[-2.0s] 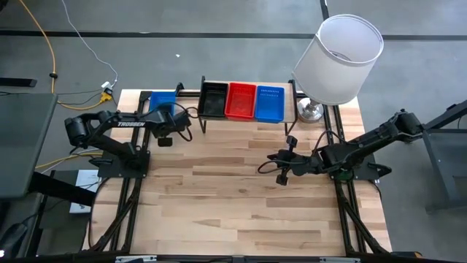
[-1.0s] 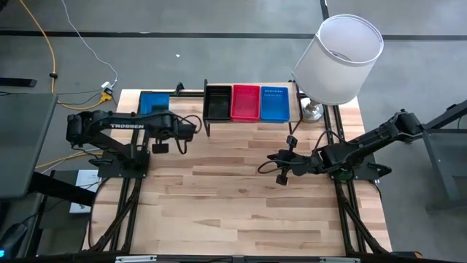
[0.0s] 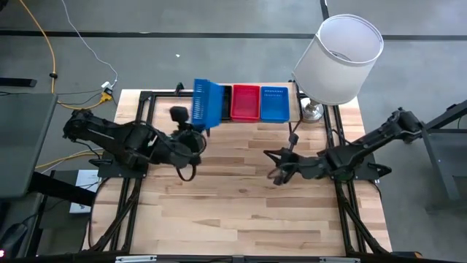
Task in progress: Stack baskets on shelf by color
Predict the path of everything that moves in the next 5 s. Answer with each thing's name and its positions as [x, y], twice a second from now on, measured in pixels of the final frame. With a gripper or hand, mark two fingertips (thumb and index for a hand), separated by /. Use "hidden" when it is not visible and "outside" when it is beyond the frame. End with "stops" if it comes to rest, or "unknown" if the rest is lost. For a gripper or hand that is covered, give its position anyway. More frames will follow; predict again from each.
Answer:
blue plastic basket: [207, 104] [229, 101] [250, 99] [271, 96] [273, 98] [274, 104] [275, 107] [275, 107] [275, 107] [275, 105] [274, 101]
robot's left gripper: [204, 123]/[204, 123] [250, 121]/[250, 121] [265, 117]/[265, 117] [268, 116]/[268, 116] [267, 113]/[267, 114] [265, 109]/[267, 114] [256, 113]/[257, 121] [223, 150]/[223, 150] [191, 156]/[191, 156] [190, 156]/[190, 156] [191, 150]/[191, 150]
robot's right gripper: [264, 151]/[264, 151] [274, 155]/[274, 155] [284, 154]/[284, 154] [284, 155]/[284, 155] [284, 155]/[284, 155] [284, 155]/[284, 155] [281, 155]/[281, 155] [283, 149]/[283, 149] [273, 160]/[273, 160] [271, 128]/[271, 128] [267, 121]/[267, 121]

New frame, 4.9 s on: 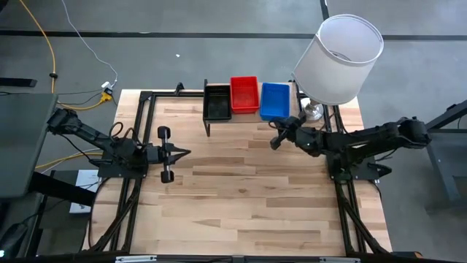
robot's right gripper: [272, 119]/[272, 119] [243, 112]/[243, 112] [238, 97]/[238, 97] [242, 100]/[242, 100] [243, 103]/[243, 103] [243, 108]/[243, 108] [243, 112]/[243, 112] [246, 111]/[246, 111] [246, 115]/[246, 115] [251, 110]/[251, 110] [271, 146]/[271, 146]

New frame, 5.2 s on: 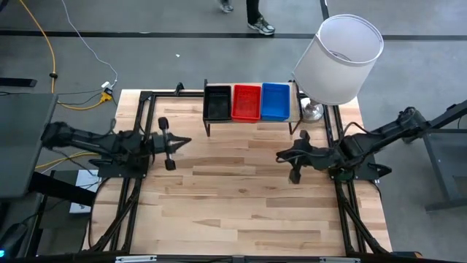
robot's left gripper: [192, 141]/[192, 141] [184, 147]/[184, 147] [183, 158]/[183, 158] stops
robot's right gripper: [276, 154]/[276, 154] [280, 154]/[280, 154] [286, 155]/[286, 155] [292, 148]/[292, 147] stops

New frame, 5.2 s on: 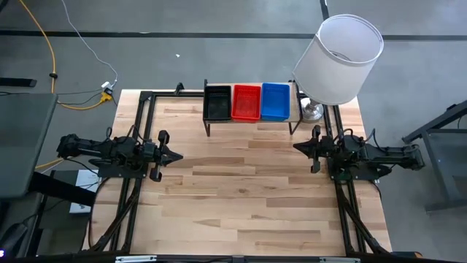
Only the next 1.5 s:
human hand: outside [0, 254]/[3, 244] [0, 235]/[8, 225] [0, 238]/[10, 227]

